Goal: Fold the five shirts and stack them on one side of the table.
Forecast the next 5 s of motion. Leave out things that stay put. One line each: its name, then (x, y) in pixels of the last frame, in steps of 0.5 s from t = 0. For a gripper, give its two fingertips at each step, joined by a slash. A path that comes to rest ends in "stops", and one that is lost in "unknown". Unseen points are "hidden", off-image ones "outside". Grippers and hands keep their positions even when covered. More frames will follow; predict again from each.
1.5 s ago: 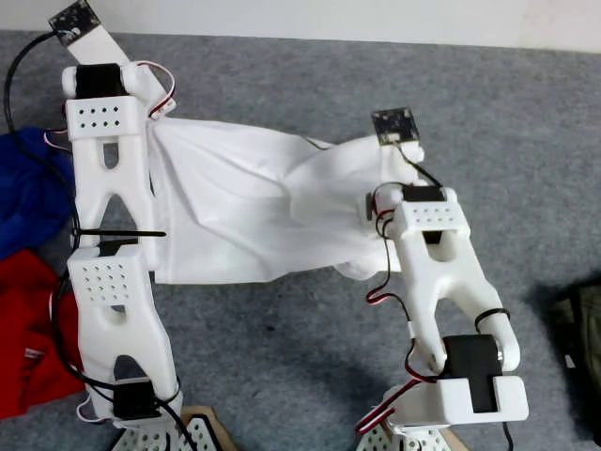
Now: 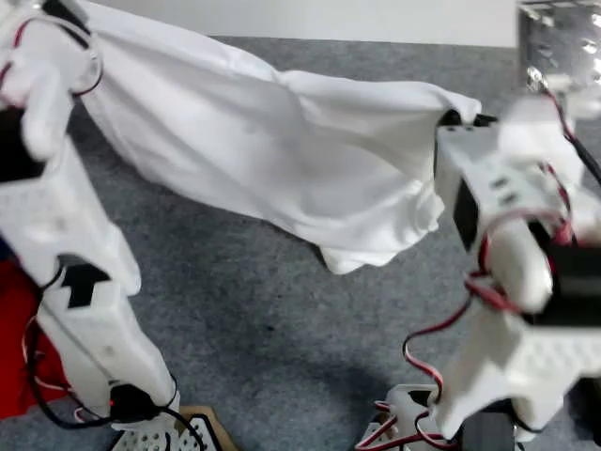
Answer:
white printed T-shirt: (272, 146) (252, 160) (233, 175) (226, 178) (239, 177) (245, 194) (246, 205) (247, 210) (246, 215) stops
left gripper: (75, 36)/(83, 30) (61, 40)/(69, 34) (48, 45)/(55, 39) (59, 50)/(66, 44) (100, 69)/(107, 64) (115, 110)/(122, 104) (113, 143)/(120, 139) (114, 161)/(121, 157) (109, 182)/(116, 178) (103, 215)/(110, 212) (106, 215)/(113, 212)
right gripper: (447, 117)/(458, 114) (431, 106)/(442, 102) (415, 95)/(426, 91) (384, 86)/(393, 82) (347, 95)/(354, 92) (338, 129)/(346, 126) (333, 164)/(341, 161) (329, 191)/(337, 188) (325, 221)/(333, 217) (331, 234)/(338, 230) (321, 249)/(328, 245)

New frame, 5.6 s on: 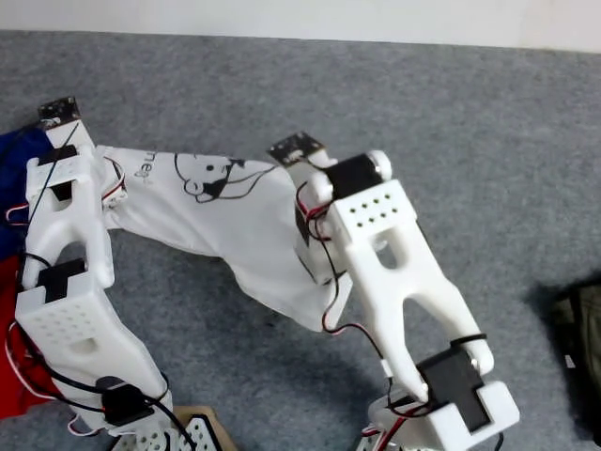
left gripper: (105, 215)/(112, 212) (105, 215)/(112, 212) (105, 217)/(131, 209) (98, 207)/(141, 194) (111, 199)/(159, 185) (150, 201)/(185, 189) (171, 205)/(190, 197) (170, 204)/(180, 199) stops
right gripper: (320, 288)/(328, 284) (332, 298)/(339, 294) (339, 261)/(352, 257) (336, 230)/(357, 224) (327, 211)/(350, 207) (328, 206)/(351, 203) (323, 200)/(346, 197) (316, 198)/(336, 195) (313, 195)/(328, 193) (320, 185)/(333, 184) (333, 176)/(343, 176)

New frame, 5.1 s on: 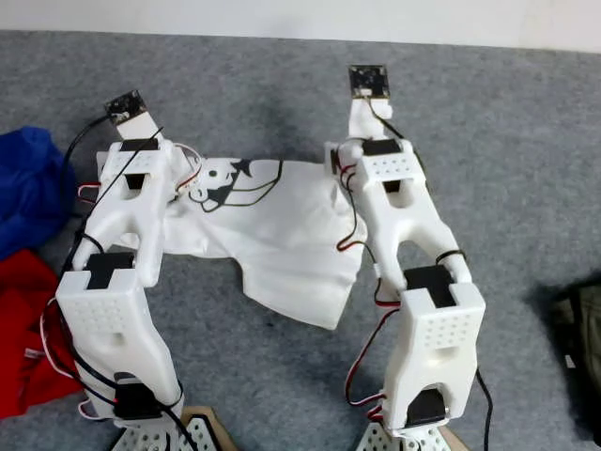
right gripper: (335, 174)/(346, 174) (334, 172)/(345, 172) (333, 170)/(344, 169) (332, 168)/(343, 167) (331, 178)/(346, 176) (331, 197)/(352, 194) (332, 248)/(357, 242) (330, 292)/(357, 283) (324, 312)/(349, 300) (319, 315)/(340, 301) (317, 314)/(331, 303)

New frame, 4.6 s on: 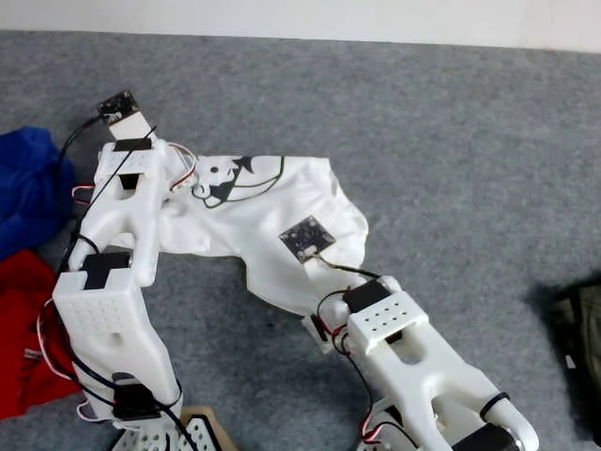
white printed T-shirt: (244, 222) (244, 222) (243, 223) (237, 214) (233, 208) (229, 204) stops
left gripper: (164, 204)/(172, 199) (164, 204)/(172, 199) (164, 204)/(172, 199) (164, 204)/(172, 199) (164, 204)/(172, 199) (164, 204)/(172, 199) (164, 204)/(172, 199) (164, 204)/(172, 199) (164, 204)/(172, 199) (154, 202)/(164, 196) (138, 199)/(152, 190)
right gripper: (317, 316)/(338, 302) (317, 313)/(329, 303) (317, 314)/(325, 307) (315, 271)/(322, 265) (320, 240)/(326, 235) (326, 215)/(333, 211) (322, 205)/(330, 200) (301, 217)/(313, 210) (281, 230)/(296, 220) (273, 230)/(288, 219) (272, 222)/(286, 211)

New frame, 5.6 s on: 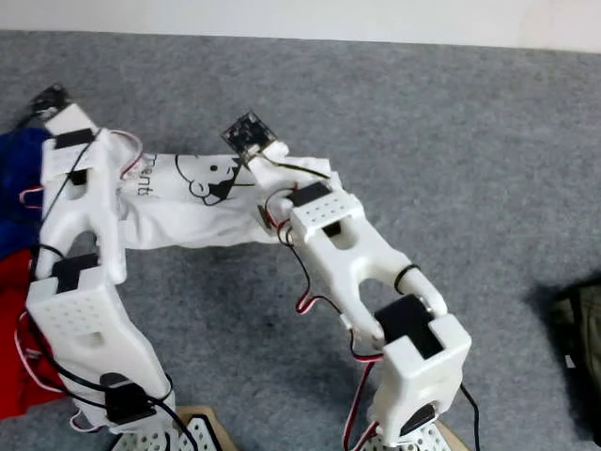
left gripper: (118, 195)/(137, 182) (106, 211)/(141, 192) (98, 222)/(131, 200) (112, 250)/(147, 237) (82, 244)/(112, 229) (79, 251)/(110, 237) (87, 244)/(118, 232) (92, 218)/(121, 208) (94, 213)/(122, 204) (113, 205)/(134, 198) (136, 194)/(149, 189)
right gripper: (270, 212)/(284, 202) (271, 212)/(284, 202) (271, 210)/(284, 199) (272, 213)/(285, 203) (272, 213)/(285, 203) (272, 213)/(285, 203) (273, 217)/(286, 207) (275, 223)/(288, 213) (275, 225)/(288, 214) (279, 222)/(292, 212) (283, 219)/(296, 210)

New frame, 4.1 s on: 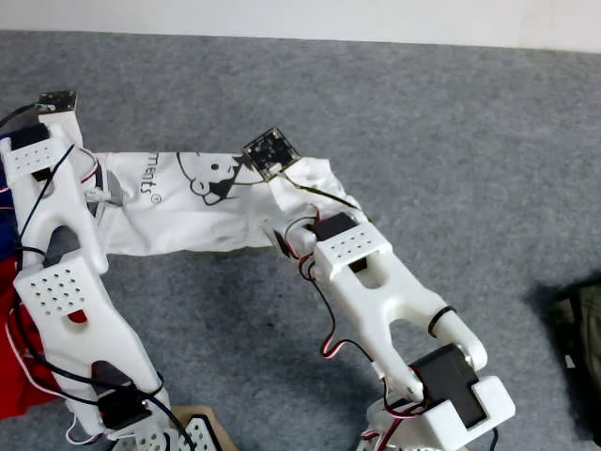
white printed T-shirt: (224, 202) (229, 202) (235, 202) (243, 200) (230, 202) (220, 204) stops
left gripper: (95, 213)/(122, 205) (118, 203)/(137, 196) (141, 192)/(152, 188) (213, 177)/(222, 176) (147, 183)/(155, 180) (92, 188)/(101, 182) (98, 188)/(120, 176) (80, 206)/(116, 184) (75, 226)/(107, 206) (91, 225)/(122, 211) (96, 200)/(115, 189)
right gripper: (275, 225)/(288, 214) (279, 222)/(293, 212) (284, 219)/(297, 209) (323, 199)/(338, 192) (323, 204)/(339, 197) (307, 218)/(321, 209) (291, 227)/(304, 216) (292, 230)/(305, 219) (263, 244)/(275, 233) (194, 254)/(204, 241) (160, 247)/(170, 234)

